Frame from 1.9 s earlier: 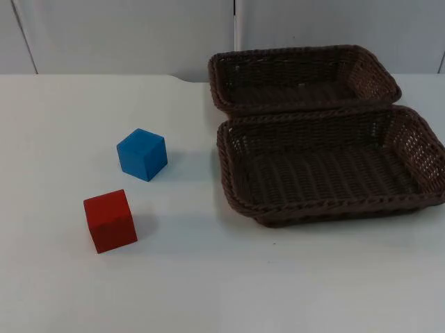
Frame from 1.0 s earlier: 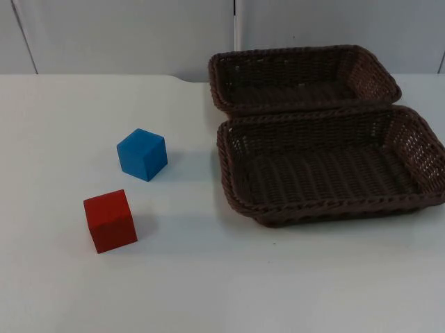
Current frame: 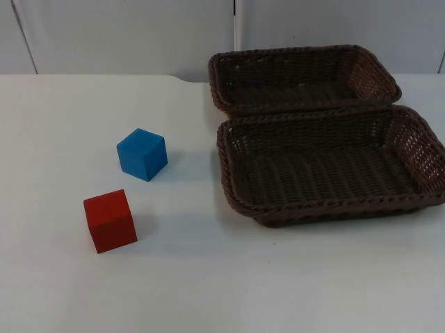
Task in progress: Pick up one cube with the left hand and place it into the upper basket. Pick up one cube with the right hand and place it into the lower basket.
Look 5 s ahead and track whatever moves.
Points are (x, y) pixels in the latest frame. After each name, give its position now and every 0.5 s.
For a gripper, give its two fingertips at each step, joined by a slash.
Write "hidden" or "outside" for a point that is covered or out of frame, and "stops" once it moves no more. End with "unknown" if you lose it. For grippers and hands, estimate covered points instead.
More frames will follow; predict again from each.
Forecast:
robot's left gripper: outside outside outside outside outside outside/(45, 96) (22, 80)/(83, 78) (65, 84)/(118, 86) (112, 108)/(159, 118) (117, 146)/(162, 157) (121, 162)/(165, 172)

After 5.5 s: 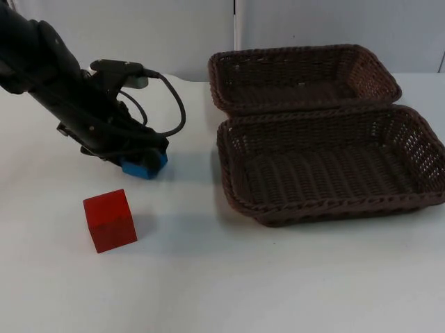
blue cube: (142, 154) (139, 102) (137, 49) (137, 49) (138, 44) (202, 46) (267, 49) (265, 66) (266, 83) (269, 93) (269, 93)
robot's left gripper: (131, 162)/(155, 167) (126, 86)/(153, 90) (121, 59)/(150, 62) (121, 59)/(150, 63) (122, 54)/(151, 58) (198, 30)/(224, 34) (253, 52)/(277, 57) (251, 81)/(274, 86) (253, 85)/(276, 89) (253, 56)/(291, 61) (252, 9)/(294, 11)

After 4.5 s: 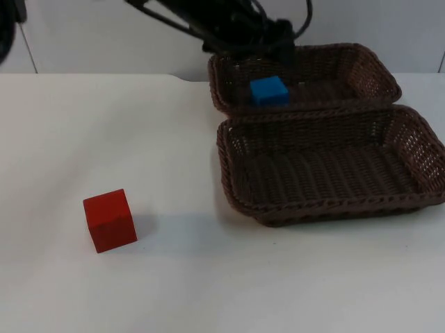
robot's left gripper: (253, 56)/(291, 61) (252, 9)/(294, 11) (240, 4)/(284, 6) (236, 12)/(279, 16) (235, 9)/(279, 11) outside outside/(221, 0) outside outside outside/(75, 4) outside/(21, 21)

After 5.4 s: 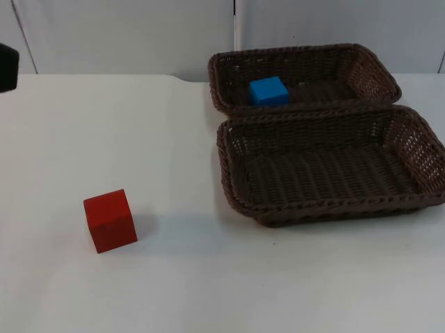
red cube: (110, 221) (110, 221) (110, 221) (110, 221) (110, 221) (110, 221) (110, 221) (110, 221) (110, 221) (110, 196) (109, 154)
robot's right gripper: outside outside outside outside (426, 36)/outside (240, 87)/(303, 79) (124, 163)/(191, 140) (75, 211)/(145, 187) (67, 233)/(135, 213) (76, 243)/(131, 227) (97, 232)/(132, 220)

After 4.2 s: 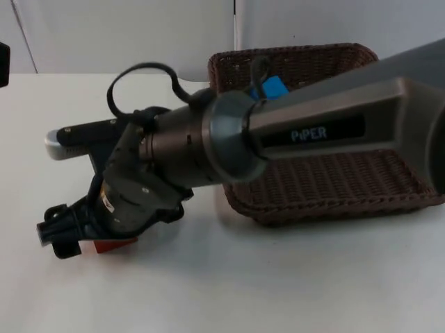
red cube: (110, 221) (110, 179) (109, 138) (112, 109) (136, 90) (182, 44) (261, 47) (334, 77) (407, 106) (381, 131) (356, 156)
robot's right gripper: (73, 242)/(136, 224) (86, 241)/(125, 229) (91, 193)/(129, 181) (81, 126)/(122, 114) (112, 135)/(150, 117) (146, 50)/(186, 28) (243, 61)/(280, 45) (348, 105)/(384, 94) (391, 118)/(428, 112) (373, 142)/(408, 136) (342, 180)/(372, 175)

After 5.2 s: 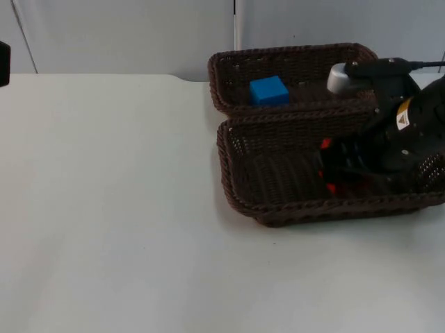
red cube: (346, 166) (339, 168) (334, 169) stops
robot's right gripper: (332, 176)/(362, 172) (319, 177)/(347, 173) (313, 174)/(350, 168) (329, 121)/(381, 115) (373, 67)/(434, 60) (435, 18)/outside outside outside outside outside outside

